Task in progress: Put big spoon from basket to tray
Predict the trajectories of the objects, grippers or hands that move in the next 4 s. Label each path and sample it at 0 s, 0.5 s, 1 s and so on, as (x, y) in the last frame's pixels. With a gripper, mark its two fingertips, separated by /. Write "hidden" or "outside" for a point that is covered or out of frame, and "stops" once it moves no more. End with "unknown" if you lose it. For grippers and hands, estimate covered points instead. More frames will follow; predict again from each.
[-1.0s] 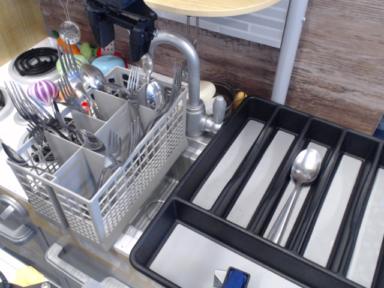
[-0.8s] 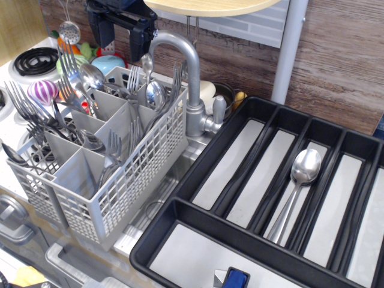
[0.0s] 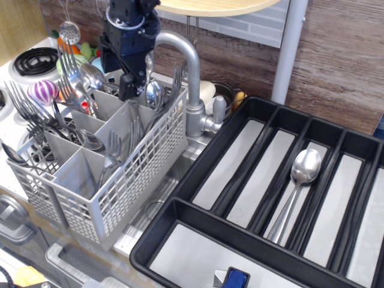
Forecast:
big metal spoon: (112, 88) (111, 88) (109, 88) (111, 66) (113, 43) (161, 52) (217, 58) (237, 99) (257, 140)
black robot gripper: (108, 71)/(124, 99) (103, 81)/(115, 111) (100, 81)/(107, 98) (100, 46)/(106, 57) (100, 11)/(104, 17) outside outside outside (242, 88)/(248, 93)

